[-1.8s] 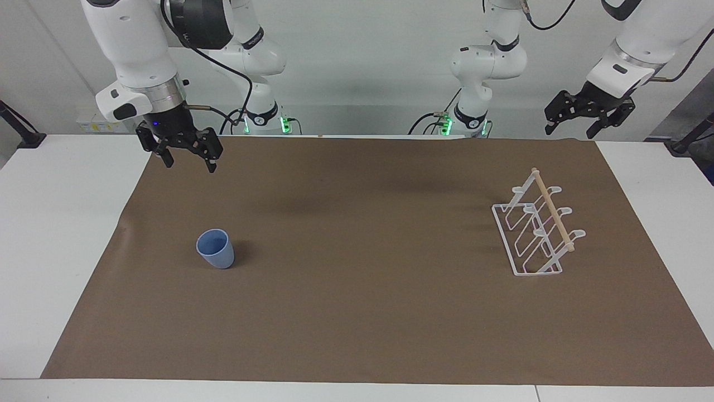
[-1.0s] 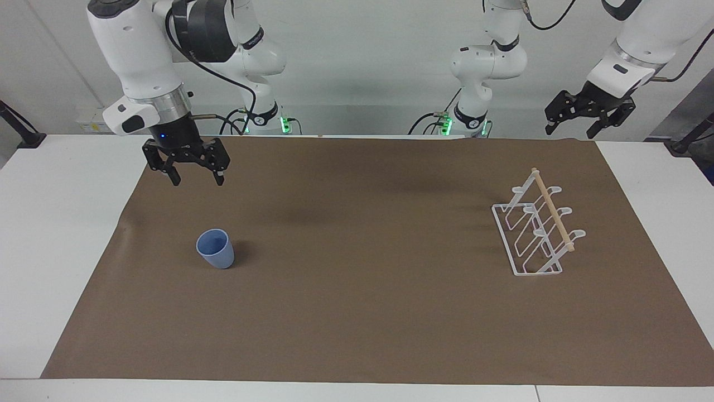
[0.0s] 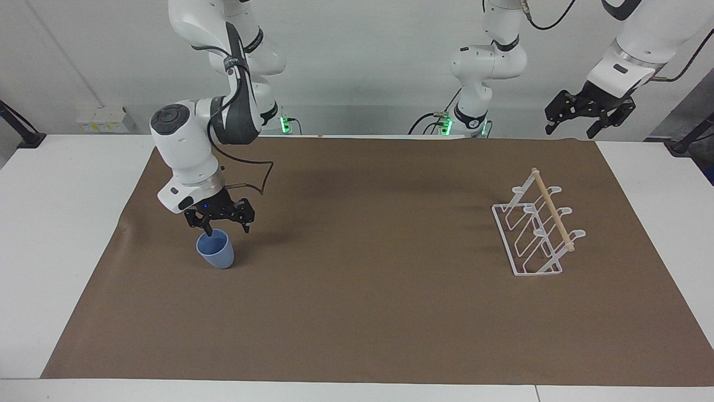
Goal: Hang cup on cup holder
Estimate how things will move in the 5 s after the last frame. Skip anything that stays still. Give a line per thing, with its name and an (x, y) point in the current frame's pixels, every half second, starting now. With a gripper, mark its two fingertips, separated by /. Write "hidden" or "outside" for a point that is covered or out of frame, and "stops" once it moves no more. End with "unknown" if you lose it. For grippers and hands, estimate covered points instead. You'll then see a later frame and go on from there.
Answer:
blue cup: (215, 249) (215, 249) (215, 249) (215, 248) (215, 247) (215, 247) (188, 197) (184, 175) (246, 176) (363, 148) (421, 134)
robot's left gripper: (551, 131)/(590, 134) (551, 131)/(590, 134) (551, 131)/(590, 134) (551, 131)/(590, 134) (551, 131)/(590, 134) (551, 131)/(590, 134) (549, 131)/(588, 134) (548, 131)/(587, 134) (547, 131)/(586, 134) (541, 130)/(581, 135) (511, 121)/(548, 139)
robot's right gripper: (212, 235)/(246, 231) (215, 238)/(248, 235) (216, 240)/(247, 237) (227, 241)/(236, 241) (228, 241)/(229, 241) (222, 236)/(224, 236) (196, 185)/(198, 185) (204, 163)/(207, 163) (287, 160)/(289, 159) (374, 130)/(376, 129) (424, 117)/(426, 116)

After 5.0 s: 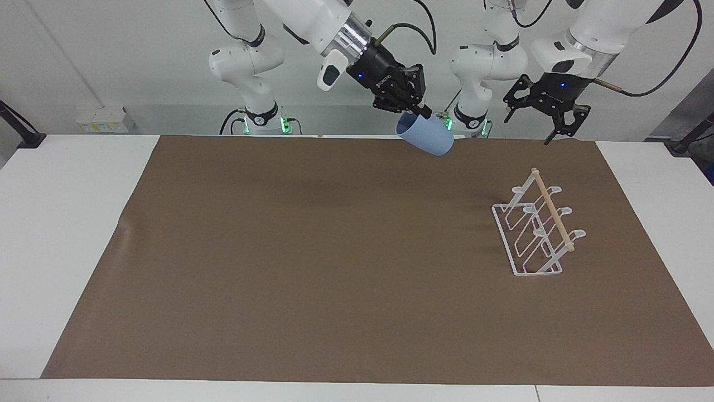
blue cup: (425, 133) (443, 126) (451, 124) (449, 125) (447, 127) (446, 127) (449, 128) (465, 134) (501, 143) (541, 160) (553, 180)
robot's left gripper: (510, 121)/(547, 140) (505, 118)/(531, 146) (488, 113)/(507, 141) (463, 111)/(479, 138) (446, 119)/(460, 145) (444, 123)/(455, 145) (444, 124)/(455, 145) (463, 132)/(476, 152) (507, 140)/(521, 158) (549, 153)/(562, 172) (558, 176)/(565, 197)
robot's right gripper: (428, 117)/(429, 116) (449, 108)/(451, 107) (451, 107)/(453, 106) (451, 107)/(453, 106) (449, 109)/(450, 108) (448, 110)/(449, 109) (445, 111)/(457, 104) (441, 113)/(457, 103) (405, 139)/(421, 127) (328, 176)/(343, 167) (262, 192)/(280, 189)

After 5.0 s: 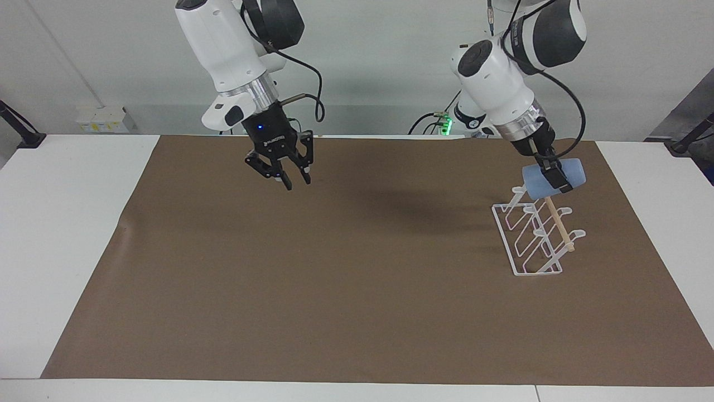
blue cup: (553, 179) (550, 203) (556, 213) (557, 218) (554, 226) (534, 245) (527, 245) stops
robot's left gripper: (558, 175)/(565, 196) (558, 191)/(564, 212) (564, 201)/(569, 223) (567, 208)/(572, 229) (566, 209)/(572, 232) (566, 207)/(573, 233) (560, 200)/(575, 225) (547, 177)/(575, 199) (550, 162)/(591, 178) (558, 152)/(602, 160) (561, 147)/(606, 155)
robot's right gripper: (267, 192)/(285, 188) (222, 182)/(240, 181) (207, 175)/(226, 175) (186, 164)/(225, 165) (172, 159)/(211, 162) stops

